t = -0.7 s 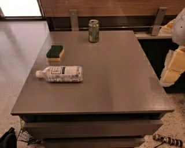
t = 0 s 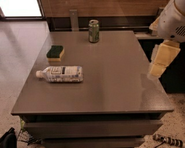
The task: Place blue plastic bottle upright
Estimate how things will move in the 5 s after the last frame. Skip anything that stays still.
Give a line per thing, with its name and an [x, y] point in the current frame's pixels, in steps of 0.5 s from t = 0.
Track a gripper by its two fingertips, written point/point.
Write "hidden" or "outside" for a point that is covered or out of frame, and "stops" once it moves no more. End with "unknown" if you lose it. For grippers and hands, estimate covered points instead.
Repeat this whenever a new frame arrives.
robot gripper with yellow fingers: [152, 77]/[151, 28] [125, 76]/[125, 31] [97, 75]/[100, 33] [77, 75]/[81, 36] [70, 77]/[75, 40] [64, 80]/[69, 43] [59, 82]/[65, 47] [55, 86]/[61, 51] [56, 87]/[61, 58] [57, 86]/[61, 66] [57, 84]/[60, 69]

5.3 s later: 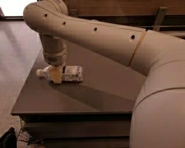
clear plastic bottle with white and blue label: [62, 73] [60, 69] [60, 64] [60, 59] [60, 54] [62, 55] [64, 54] [67, 52] [70, 53] [69, 54] [69, 56]
robot gripper with yellow fingers: [58, 83]/[60, 69] [57, 79]/[59, 64] [56, 73]/[58, 59] [55, 67]/[58, 53] [54, 61]/[57, 47] [54, 62]/[58, 48] [56, 61]/[59, 47] [59, 57]/[61, 45] [61, 58]/[64, 47] [60, 59]/[62, 48] [59, 60]/[62, 49]

